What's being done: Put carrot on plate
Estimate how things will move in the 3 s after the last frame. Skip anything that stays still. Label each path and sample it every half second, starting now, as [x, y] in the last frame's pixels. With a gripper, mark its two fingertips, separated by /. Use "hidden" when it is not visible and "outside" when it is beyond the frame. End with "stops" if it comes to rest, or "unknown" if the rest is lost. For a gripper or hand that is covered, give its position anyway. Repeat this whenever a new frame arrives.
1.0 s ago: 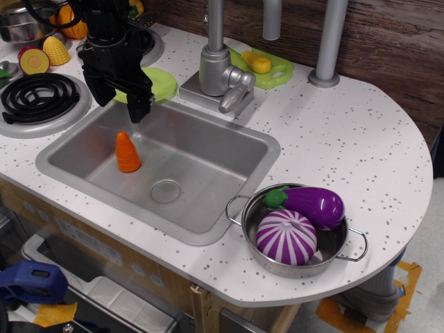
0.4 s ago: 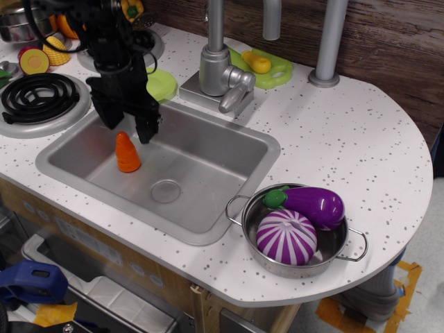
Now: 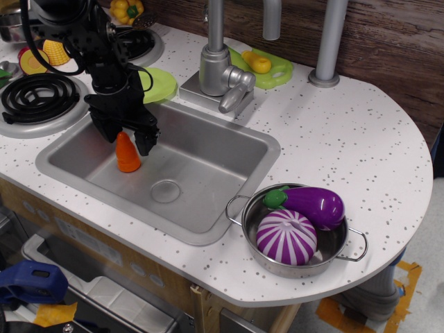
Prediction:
orange toy carrot: [127, 153] [127, 153] [121, 141] [111, 102] [114, 82] [121, 72] [125, 65]
black robot gripper: [111, 142]/[144, 155] [114, 145]/[135, 153] [109, 133]/[128, 139] [100, 92]/[119, 100] [103, 73]/[120, 80] [109, 62]/[124, 69] [113, 56]/[127, 62]

